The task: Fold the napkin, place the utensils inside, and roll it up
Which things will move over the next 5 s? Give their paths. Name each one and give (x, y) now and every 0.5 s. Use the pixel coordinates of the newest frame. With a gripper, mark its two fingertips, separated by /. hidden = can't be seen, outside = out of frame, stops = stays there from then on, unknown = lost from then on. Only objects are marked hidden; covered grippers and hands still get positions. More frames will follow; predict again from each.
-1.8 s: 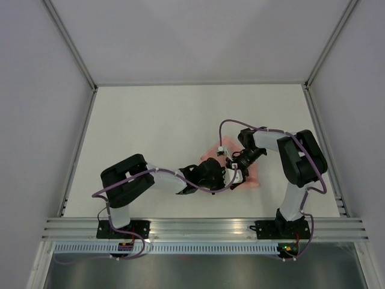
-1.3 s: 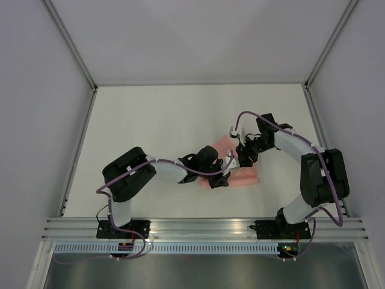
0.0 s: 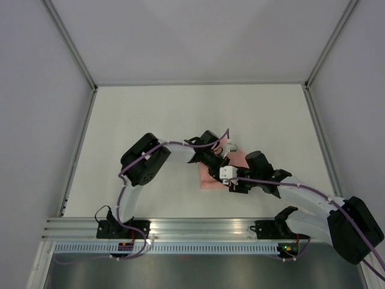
robot's left gripper: (228, 185)/(228, 186) (226, 186)/(227, 187) (223, 183)/(225, 185) (212, 165)/(216, 167) (199, 169)/(205, 173) (222, 182)/(226, 194) (227, 178)/(230, 189) (229, 180)/(230, 188) (231, 182)/(232, 187) stops
robot's right gripper: (231, 187)/(231, 176) (228, 188)/(228, 179) (226, 185)/(226, 182) (226, 184)/(226, 181) (227, 182)/(226, 180) (227, 183)/(227, 182) (228, 186)/(228, 185) (229, 186)/(229, 184) (232, 184)/(232, 183) (235, 182)/(234, 177) (246, 168)/(247, 160)

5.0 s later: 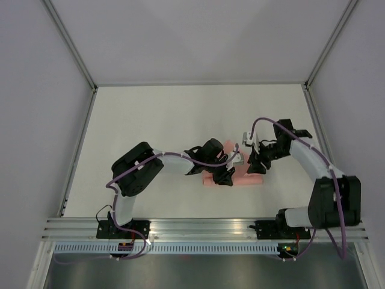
pink cloth napkin: (232, 169) (228, 172) (226, 175) (225, 176) (224, 175) (223, 174) (226, 175) (231, 176) (232, 179) stops
robot's left gripper: (231, 181)/(232, 185) (228, 185)/(228, 187) (226, 189)/(226, 189) (225, 191)/(226, 191) (224, 190)/(224, 190) (221, 182)/(223, 183) (207, 159)/(210, 161) (208, 165)/(212, 170) (226, 185)/(229, 194) (230, 185)/(232, 193) (232, 190)/(232, 191)
robot's right gripper: (246, 171)/(247, 162) (238, 189)/(238, 178) (231, 190)/(231, 178) (228, 193)/(228, 183) (226, 191)/(225, 186) (224, 189)/(224, 185) (226, 186)/(226, 183) (231, 188)/(230, 186) (233, 192)/(232, 190) stops

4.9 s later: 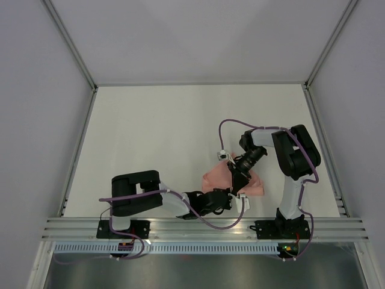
pink cloth napkin: (233, 179) (233, 175) (233, 166) (230, 167) (227, 168) (226, 169) (225, 169) (225, 171) (226, 174) (229, 177) (229, 178)
robot's left gripper: (232, 190)/(232, 192) (232, 187)/(233, 188) (232, 176)/(232, 177) (230, 174)/(230, 175) (228, 178)/(228, 178) (226, 178)/(227, 179) (222, 170)/(224, 172) (203, 162)/(207, 164) (217, 179)/(221, 184) (227, 180)/(230, 189) (229, 185)/(230, 187)
robot's right gripper: (233, 192)/(233, 190) (238, 168)/(238, 160) (259, 151)/(261, 142) (248, 177)/(250, 164) (232, 182)/(233, 168) (228, 179)/(228, 175) (226, 177)/(226, 174) (226, 177)/(226, 175) (228, 183)/(228, 182) (229, 187)/(229, 185) (230, 186)/(229, 185)

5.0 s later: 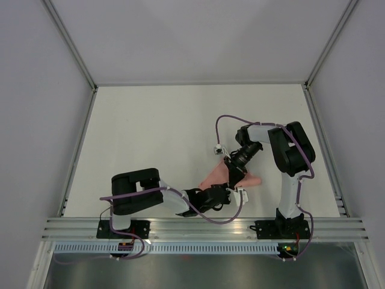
robot's left gripper: (229, 185)/(230, 187) (230, 186)/(231, 187) (231, 183)/(231, 185) (231, 178)/(231, 179) (228, 179)/(229, 179) (227, 181)/(228, 181) (226, 181)/(227, 182) (218, 171)/(221, 172) (195, 157)/(201, 159) (214, 173)/(220, 181) (220, 179)/(224, 190)
robot's right gripper: (230, 186)/(229, 185) (231, 182)/(230, 175) (236, 156)/(240, 147) (249, 169)/(254, 155) (238, 187)/(239, 171) (231, 186)/(232, 172) (230, 182)/(230, 178) (227, 182)/(227, 178) (226, 181)/(225, 177) (224, 183)/(224, 180) (225, 186)/(224, 183)

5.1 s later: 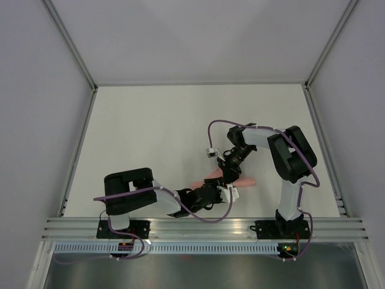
pink cloth napkin: (223, 181) (225, 180) (225, 176) (224, 173) (224, 172) (222, 175) (220, 180) (220, 180) (220, 179) stops
robot's left gripper: (221, 178)/(225, 189) (226, 183)/(226, 185) (225, 179)/(226, 181) (223, 175)/(224, 177) (226, 174)/(226, 175) (224, 178)/(224, 179) (222, 181)/(222, 182) (220, 181)/(222, 182) (213, 173)/(216, 174) (198, 160)/(201, 162) (210, 170)/(215, 177)
robot's right gripper: (225, 186)/(224, 184) (227, 185)/(227, 183) (232, 180)/(231, 169) (244, 164)/(248, 149) (240, 175)/(244, 159) (230, 179)/(231, 165) (226, 184)/(226, 173) (223, 181)/(223, 178) stops

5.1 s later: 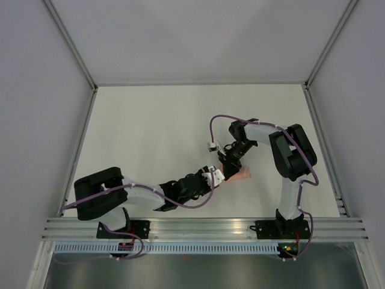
robot's left gripper: (211, 172)/(216, 179) (219, 174)/(223, 184) (223, 182)/(223, 182) (224, 182)/(224, 183) (225, 181)/(225, 181) (225, 175)/(225, 175) (225, 173)/(225, 174) (224, 177)/(224, 177) (222, 179)/(223, 179) (218, 176)/(220, 177) (211, 160)/(214, 162)
robot's right gripper: (225, 179)/(224, 177) (226, 182)/(225, 181) (227, 182)/(226, 181) (229, 186)/(228, 179) (236, 171)/(237, 161) (243, 164)/(247, 153) (238, 175)/(240, 162) (230, 184)/(230, 171) (224, 180)/(224, 174) (222, 178)/(221, 174) (219, 177)/(219, 173)

